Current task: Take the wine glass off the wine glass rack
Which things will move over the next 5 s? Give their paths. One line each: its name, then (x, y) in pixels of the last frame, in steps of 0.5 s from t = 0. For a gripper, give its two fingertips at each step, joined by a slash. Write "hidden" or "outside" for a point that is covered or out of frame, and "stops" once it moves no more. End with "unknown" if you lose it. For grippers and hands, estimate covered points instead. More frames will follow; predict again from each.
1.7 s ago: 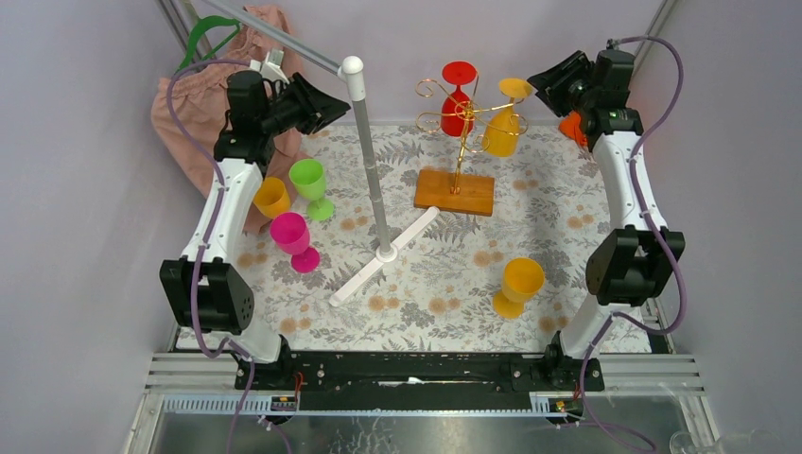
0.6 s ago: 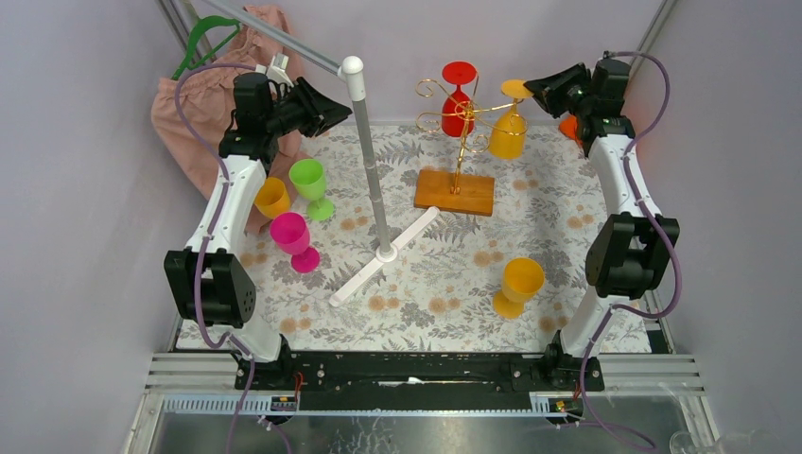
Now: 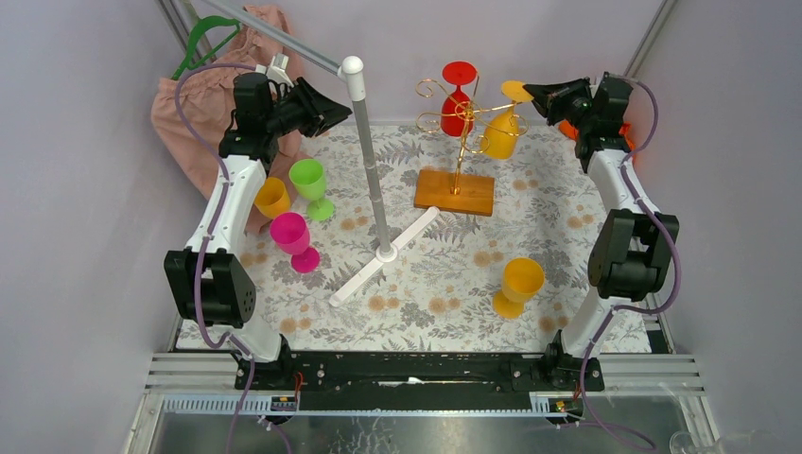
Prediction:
yellow wine glass: (504, 123) (506, 120) (506, 118) (500, 118) (493, 111) (500, 107) (549, 113) (571, 98) (542, 69) (466, 64) (421, 64)
robot's left gripper: (348, 115)/(352, 110) (348, 115)/(352, 111) (349, 117)/(353, 112) (349, 117)/(353, 112) (349, 117)/(353, 112) (349, 118)/(353, 113) (349, 118)/(353, 113) (355, 118)/(358, 113) (366, 102)/(363, 96) (364, 89)/(358, 84) (366, 91)/(360, 85)
robot's right gripper: (527, 86)/(527, 86) (528, 83)/(528, 83) (529, 81)/(529, 81) (517, 77)/(517, 77) (506, 72)/(506, 73) (511, 63)/(511, 63) (572, 79)/(572, 79) (604, 57)/(604, 57) (580, 30)/(580, 30) (485, 15)/(485, 15) (445, 17)/(445, 17)

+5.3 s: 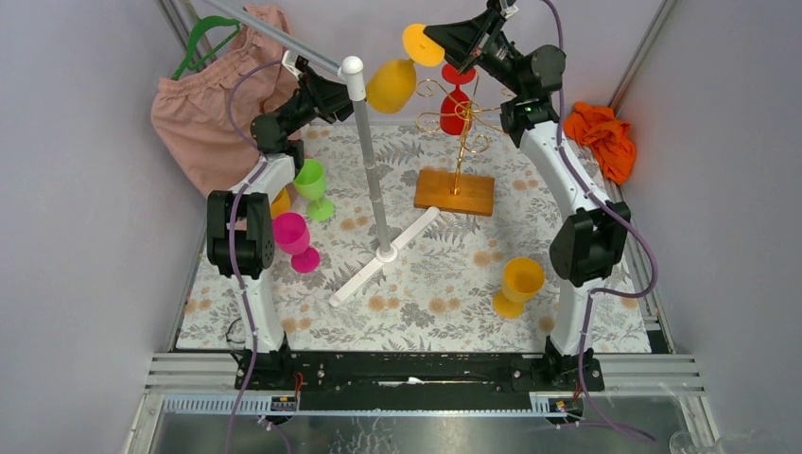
yellow wine glass: (402, 73) (395, 73) (382, 78) (369, 79) (361, 85) (338, 88) (317, 94) (291, 101) (252, 153) (255, 192) (277, 194)
robot's left gripper: (365, 91)/(358, 86) (361, 92)/(354, 87) (352, 85)/(345, 82) (345, 83)/(342, 82) (337, 83)/(337, 83) (321, 86)/(321, 86) (311, 86)/(311, 86) (292, 93)/(292, 93) (260, 131)/(260, 131) (270, 190)/(270, 190) (290, 183)/(290, 183)
robot's right gripper: (425, 27)/(425, 27) (420, 30)/(420, 30) (417, 35)/(417, 35) (406, 37)/(406, 37) (407, 36)/(398, 43) (404, 48)/(389, 65) (432, 56)/(420, 74) (468, 42)/(453, 59) (506, 38)/(489, 53) (529, 57)/(511, 70) (539, 62)/(520, 75)

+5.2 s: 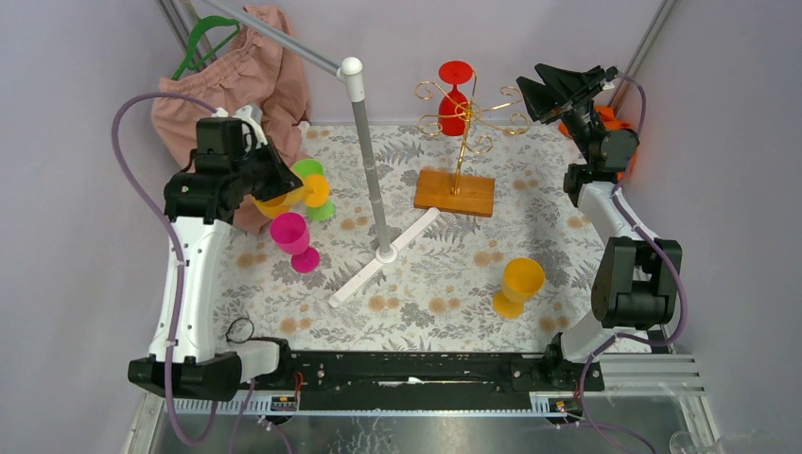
yellow wine glass: (287, 194) (307, 208) (324, 219) (328, 223) (332, 227) stops
robot's left gripper: (304, 184)/(304, 184) (330, 200)/(330, 200) (342, 216)/(342, 216) (351, 225)/(351, 225) (352, 227)/(352, 227) (353, 229)/(353, 229) (347, 229)/(355, 229) (336, 199)/(346, 198) (320, 165)/(330, 161) (350, 109)/(351, 104) (321, 91)/(319, 87)
robot's right gripper: (541, 63)/(522, 76) (541, 69)/(523, 82) (542, 74)/(524, 88) (548, 82)/(529, 95) (555, 85)/(536, 97) (556, 86)/(537, 98) (556, 86)/(537, 98) (556, 86)/(537, 99) (554, 54)/(539, 69) (541, 35)/(541, 51) (486, 56)/(492, 69)

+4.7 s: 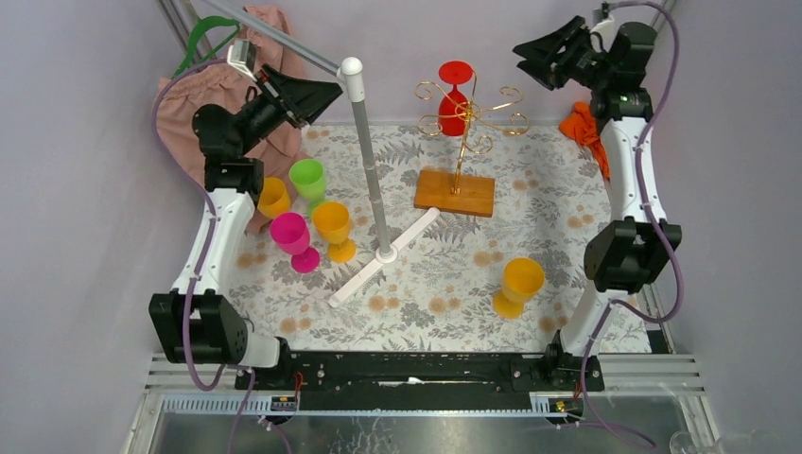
red wine glass: (454, 103) (454, 103) (454, 103) (454, 103) (454, 99) (454, 101) (455, 100) (454, 96) (454, 92) (455, 86) (457, 84)
robot's left gripper: (340, 88)/(338, 84) (322, 99)/(320, 95) (318, 102)/(316, 99) (317, 104)/(316, 101) (317, 105)/(316, 102) (317, 108)/(316, 105) stops
robot's right gripper: (515, 47)/(519, 63) (474, 66)/(480, 78) (462, 75)/(469, 85) (462, 74)/(468, 83) (461, 74)/(464, 79) (463, 72)/(466, 79) (464, 76)/(466, 79) (466, 75)/(466, 75) (463, 73)/(463, 73) (465, 62)/(465, 62) (465, 60)/(465, 60)

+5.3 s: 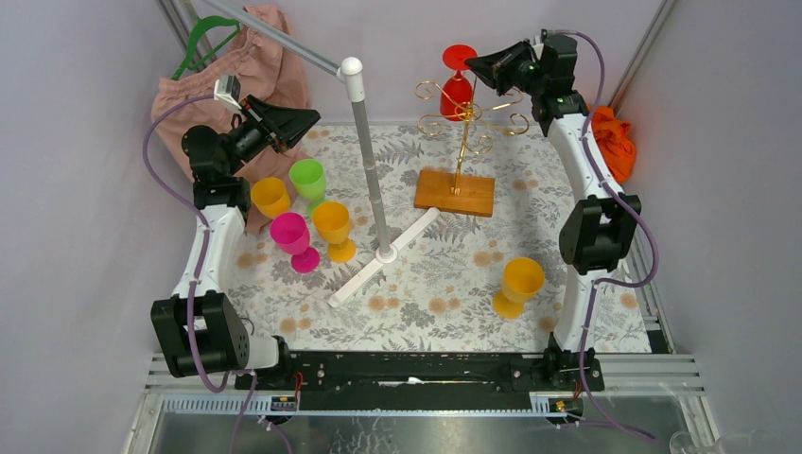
red wine glass: (457, 87) (466, 90) (466, 94) (465, 97) (455, 90) (441, 79) (459, 74) (532, 67) (542, 57) (525, 45) (431, 51)
robot's right gripper: (469, 60)/(469, 60) (479, 66)/(479, 66) (480, 71)/(480, 71) (479, 72)/(479, 72) (462, 72)/(462, 72) (450, 56)/(450, 56) (463, 44)/(463, 44) (553, 44)/(553, 44) (567, 38)/(567, 38) (553, 34)/(553, 34) (466, 36)/(466, 36)

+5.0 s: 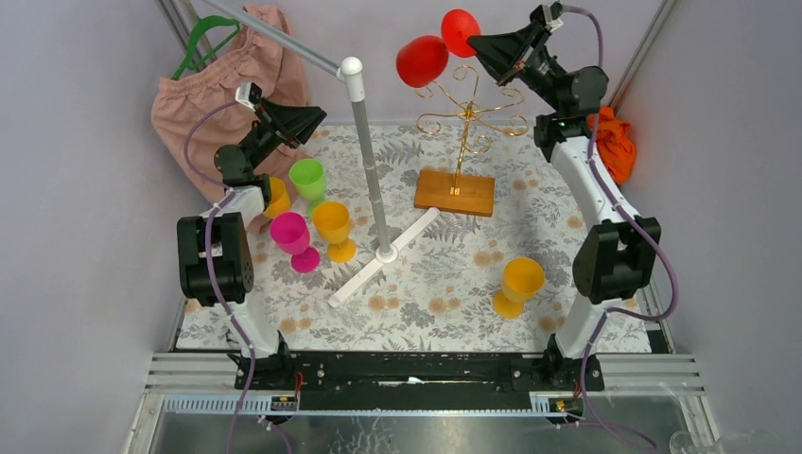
red wine glass: (435, 51) (412, 57) (390, 66) (369, 74) (367, 71) stops
robot's left gripper: (322, 109)/(318, 105) (323, 103)/(318, 99) (326, 102)/(321, 98) (338, 99)/(334, 95) (339, 101)/(334, 97) (339, 104)/(335, 100) (336, 101)/(332, 98) (334, 96)/(330, 93) (333, 85)/(328, 83) (335, 88)/(330, 86) (331, 94)/(330, 92)
robot's right gripper: (471, 37)/(471, 37) (426, 45)/(426, 45) (404, 56)/(404, 56) (405, 57)/(405, 57) (405, 51)/(405, 51) stops

